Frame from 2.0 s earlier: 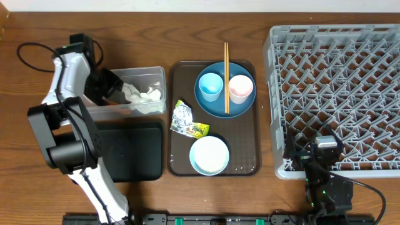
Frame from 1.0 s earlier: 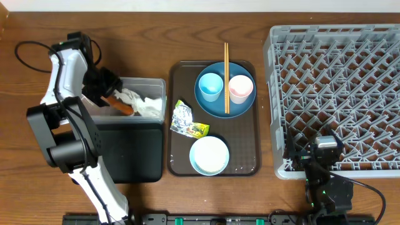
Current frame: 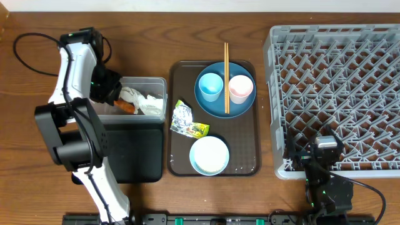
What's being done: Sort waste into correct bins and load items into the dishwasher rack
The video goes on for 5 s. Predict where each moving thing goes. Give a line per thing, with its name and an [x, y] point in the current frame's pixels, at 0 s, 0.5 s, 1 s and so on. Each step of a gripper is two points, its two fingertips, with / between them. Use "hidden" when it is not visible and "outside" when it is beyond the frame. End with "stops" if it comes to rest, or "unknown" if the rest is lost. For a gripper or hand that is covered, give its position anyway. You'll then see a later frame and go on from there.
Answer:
orange carrot: [119, 103] [119, 103] [119, 103] [119, 103] [120, 103] [119, 103] [119, 103] [118, 103] [118, 104] [116, 101] [105, 94]
robot's left gripper: [112, 105]/[115, 100] [113, 110]/[117, 103] [111, 110]/[115, 102] [112, 111]/[116, 100] [114, 109]/[118, 99] [115, 106]/[117, 99] [113, 102]/[115, 99] [113, 107]/[116, 99] [115, 110]/[119, 102] [114, 106]/[117, 101] [99, 88]/[101, 82]

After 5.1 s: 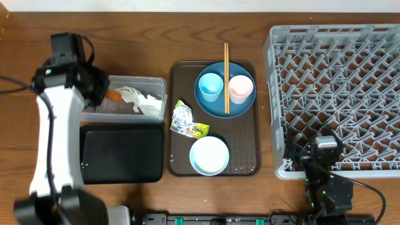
orange carrot: [102, 92] [106, 132] [113, 140] [120, 148] [120, 149] [120, 149] hidden [120, 149] stops
robot's left gripper: [99, 98]/[102, 91] [104, 138]/[107, 132] [114, 150]/[117, 144] [112, 154]/[120, 138] [123, 135]/[135, 122] [148, 125]/[165, 120] [164, 131]/[182, 130] [169, 135]/[187, 135] [163, 135]/[192, 135] [168, 126]/[197, 125] [175, 116]/[199, 116]

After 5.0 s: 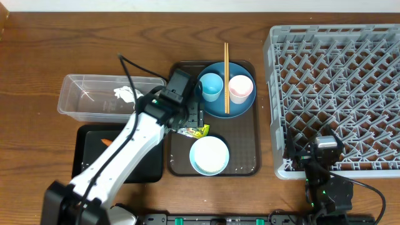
yellow and silver foil wrapper: [187, 122] [187, 122] [186, 122] [185, 123] [184, 125] [184, 125] [184, 125] [184, 126] [182, 126] [170, 110] [157, 94]
robot's left gripper: [175, 116]/[199, 116] [178, 120]/[198, 120] [178, 124]/[195, 124] [184, 126]/[189, 126] [184, 125]/[184, 125] [176, 113]/[186, 113] [175, 127]/[189, 125] [175, 132]/[188, 131] [181, 136]/[183, 136] [179, 137]/[180, 137] [162, 108]/[162, 107]

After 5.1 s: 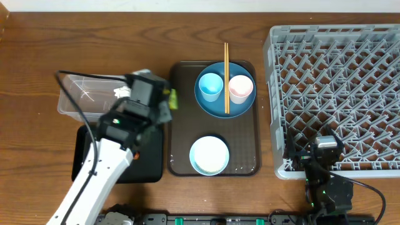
yellow and silver foil wrapper: [154, 91] [112, 88] [113, 104] stops
robot's left gripper: [149, 103]/[149, 102] [110, 102]/[116, 98] [110, 104]/[131, 88] [158, 156]/[183, 148] [156, 159]/[184, 156] [158, 153]/[185, 150] [160, 156]/[187, 153] [170, 155]/[197, 155] [169, 155]/[196, 155] [167, 156]/[198, 155] [165, 154]/[196, 153]

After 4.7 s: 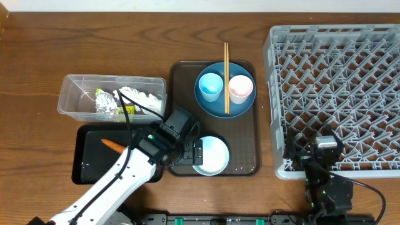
robot's left gripper: [167, 156]/[198, 155] [156, 154]/[188, 151] [111, 148]/[139, 130] [105, 172]/[131, 150] [148, 165]/[176, 158] [184, 164]/[216, 168] [215, 163]/[239, 167] [222, 163]/[237, 166] [222, 159]/[232, 161] [226, 159]/[227, 159] [225, 153]/[226, 153]

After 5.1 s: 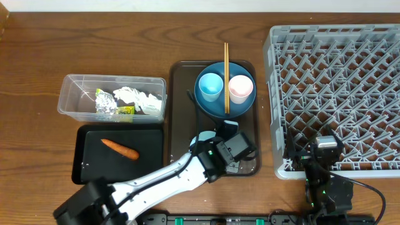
light blue bowl: [209, 151] [203, 146] [198, 142] [179, 139] [153, 135] [133, 142] [126, 143] [126, 138] [128, 134] [130, 130] [132, 127]
white rice: [209, 150] [203, 146] [198, 141] [179, 139] hidden [127, 145] [122, 147] [120, 148] [124, 150] [129, 153] [131, 154]
robot's left gripper: [224, 152]/[225, 152] [214, 144]/[215, 144] [212, 144]/[213, 144] [193, 139]/[194, 139] [166, 134]/[167, 134] [145, 135]/[146, 135] [133, 136]/[134, 136] [126, 130]/[126, 130] [126, 123]/[126, 123] stops

